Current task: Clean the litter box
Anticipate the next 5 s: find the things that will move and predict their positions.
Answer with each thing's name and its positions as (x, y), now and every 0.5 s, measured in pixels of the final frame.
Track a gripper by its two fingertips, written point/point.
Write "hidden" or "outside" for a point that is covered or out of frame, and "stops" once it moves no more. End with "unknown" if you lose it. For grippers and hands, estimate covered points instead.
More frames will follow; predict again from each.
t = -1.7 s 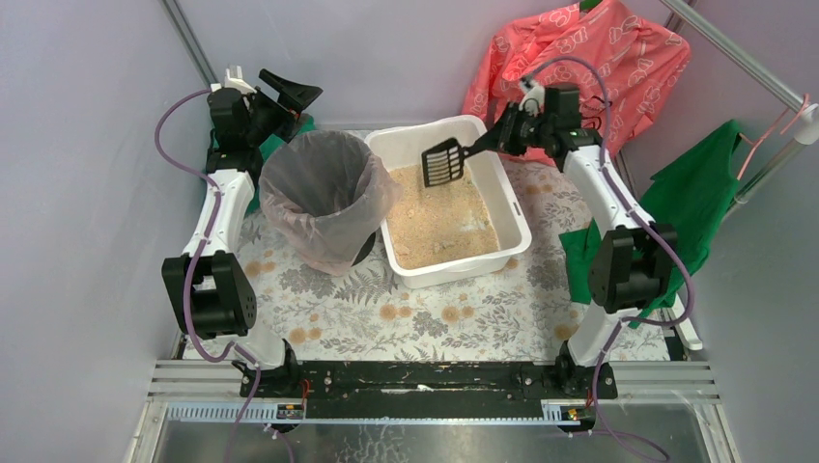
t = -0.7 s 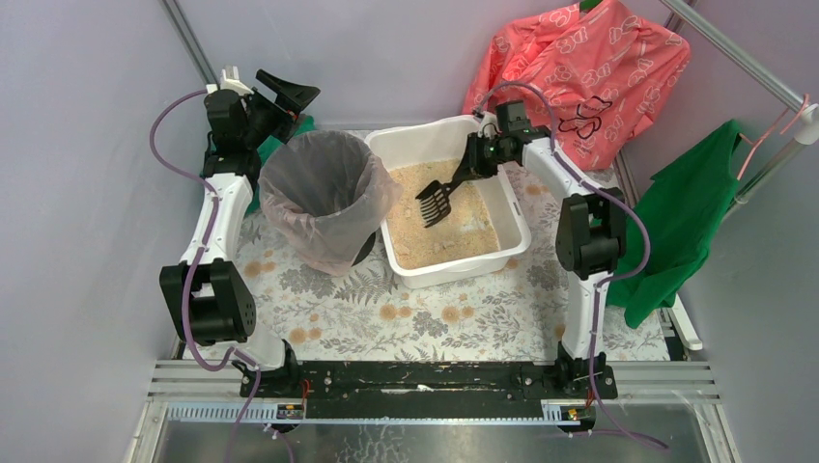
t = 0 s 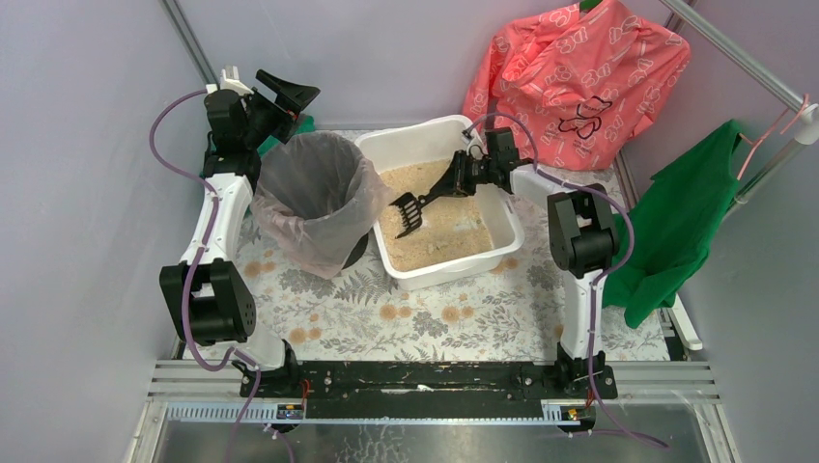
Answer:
black slotted litter scoop: (417, 207) (441, 186) (465, 164) (466, 167) (461, 173) (455, 178) (454, 182) (465, 179) (469, 168) (448, 126) (389, 119)
small beige litter clump: hidden hidden hidden hidden hidden (433, 188) (428, 193) (438, 192) (450, 177) (427, 141) (373, 145)
robot's right gripper: (430, 193)/(432, 194) (441, 174)/(442, 176) (488, 152)/(490, 154) (482, 160)/(483, 162) (473, 166)/(474, 168) (480, 167)/(480, 169) (481, 170)/(482, 172) (491, 169)/(492, 172) (496, 159)/(497, 162) (482, 105)/(482, 106) (415, 100)/(416, 102)

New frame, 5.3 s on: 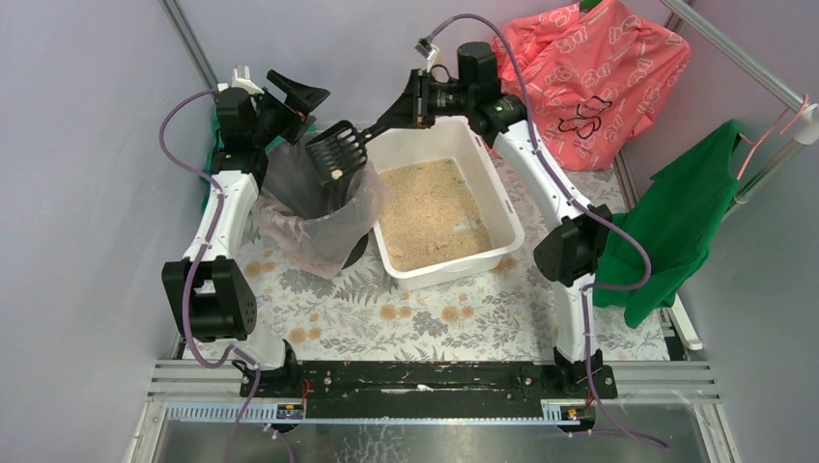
black slotted litter scoop: (351, 143) (343, 169) (385, 138) (427, 107) (463, 138) (477, 192) (463, 216) (442, 230) (424, 243) (422, 226) (433, 204)
small beige litter clump: (337, 174) (335, 196) hidden hidden hidden hidden hidden hidden hidden hidden hidden
beige litter clumps: hidden hidden hidden hidden hidden hidden hidden hidden hidden (397, 231) (409, 216)
robot's right gripper: (377, 123)/(379, 124) (359, 151)/(361, 148) (363, 132)/(366, 128) (434, 98)/(437, 98) (481, 116)/(485, 116) (487, 181)/(491, 180) (466, 209)/(469, 208) (440, 224)/(442, 224) (434, 228)/(436, 228) (439, 209)/(440, 210) (448, 186)/(449, 187)

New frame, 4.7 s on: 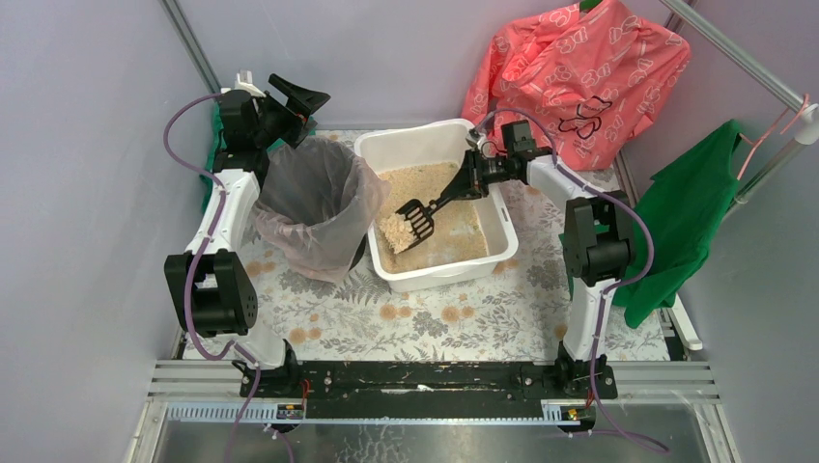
black slotted litter scoop: (421, 217) (443, 193) (443, 190) (438, 193) (441, 185) (438, 187) (446, 185) (450, 183) (455, 181) (449, 183) (446, 178)
beige litter clumps: (397, 231) (419, 203) (418, 199) (411, 202) (416, 194) (414, 194) (421, 191) (428, 188) (434, 184) stops
robot's right gripper: (441, 197)/(442, 198) (463, 176)/(465, 178) (468, 166)/(469, 168) (465, 171)/(466, 173) (464, 172)/(466, 174) (461, 171)/(462, 173) (465, 176)/(465, 178) (484, 169)/(484, 171) (482, 170)/(482, 173) (481, 175)/(482, 177) (474, 174)/(474, 177)

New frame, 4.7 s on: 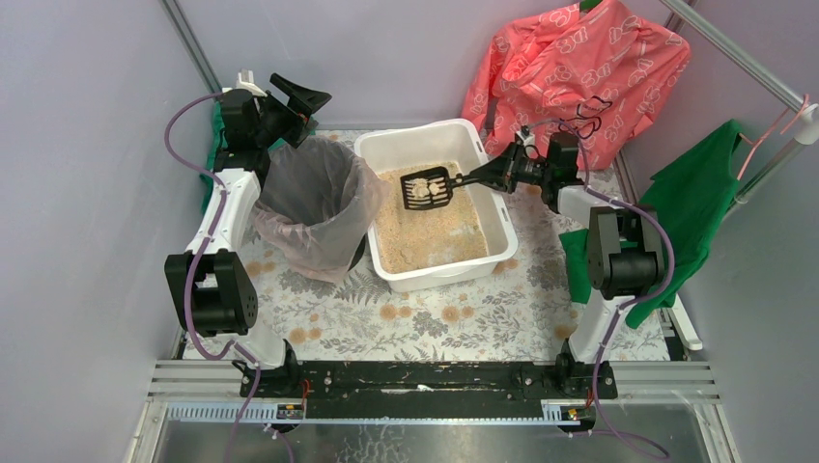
black slotted litter scoop: (442, 185) (450, 172) (459, 158) (420, 150) (369, 151) (346, 168) (344, 160) (353, 139) (416, 105) (442, 131) (440, 155)
beige litter clumps: (424, 188) (433, 175) (443, 162) (404, 159) (356, 167) (333, 191) (326, 190) hidden hidden hidden hidden
robot's left gripper: (317, 119)/(329, 93) (317, 120)/(329, 93) (316, 120)/(329, 94) (316, 120)/(329, 95) (315, 120)/(328, 94) (314, 120)/(328, 95) (314, 120)/(328, 95) (314, 120)/(328, 95) (312, 120)/(326, 94) (304, 109)/(317, 82) (306, 110)/(321, 83)
robot's right gripper: (472, 174)/(472, 176) (472, 175)/(473, 178) (488, 154)/(489, 157) (459, 102)/(460, 104) (397, 118)/(398, 121) (364, 151)/(366, 151) (363, 147)/(366, 145) (369, 126)/(372, 124) (442, 96)/(444, 97) (462, 115)/(464, 116) (458, 142)/(461, 144)

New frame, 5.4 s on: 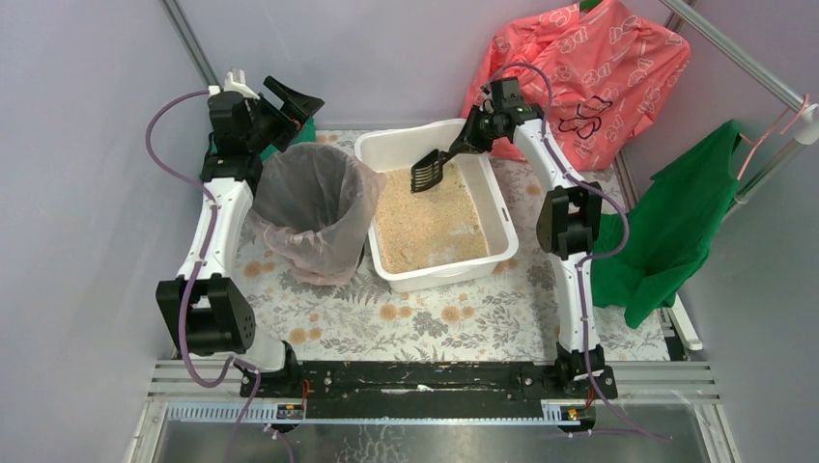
black slotted litter scoop: (436, 164) (418, 168) (399, 173) (399, 175) (414, 172) (446, 163) (442, 174) (443, 171) (442, 170) (440, 169) (427, 166)
robot's left gripper: (304, 124)/(321, 99) (301, 138)/(319, 115) (299, 143)/(319, 120) (300, 146)/(319, 122) (300, 146)/(319, 123) (306, 151)/(325, 129) (310, 142)/(328, 119) (313, 133)/(330, 110) stops
robot's right gripper: (450, 148)/(453, 150) (427, 157)/(430, 158) (410, 163)/(412, 164) (417, 159)/(418, 160) (434, 161)/(435, 163) (475, 152)/(476, 154) (465, 166)/(465, 168) (468, 164)/(469, 166) (474, 157)/(475, 159) (468, 161)/(469, 163) (445, 154)/(446, 156)

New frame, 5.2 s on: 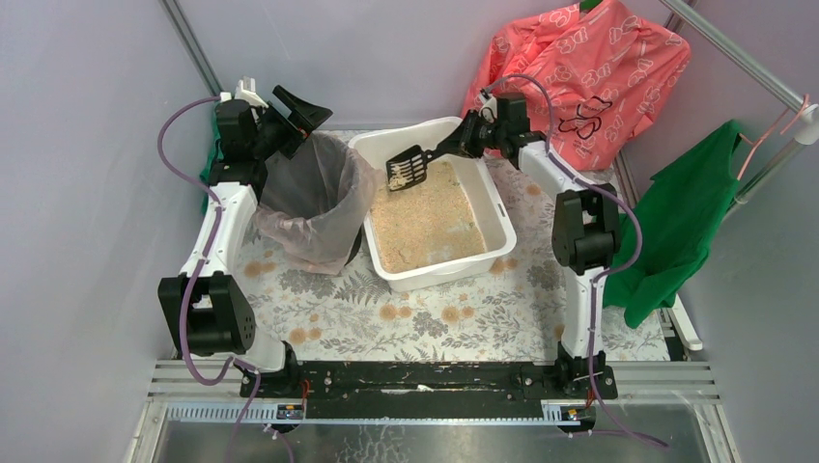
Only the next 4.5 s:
black slotted litter scoop: (417, 162) (420, 170) (402, 179) (394, 179) (394, 176) (404, 175) (429, 172) (447, 171) (438, 176) (440, 174)
robot's right gripper: (438, 146)/(440, 148) (434, 153)/(437, 154) (410, 162)/(413, 163) (406, 165)/(408, 166) (413, 163)/(415, 164) (425, 158)/(427, 160) (460, 159)/(461, 161) (475, 158)/(476, 160) (473, 163)/(474, 165) (471, 167)/(471, 169)

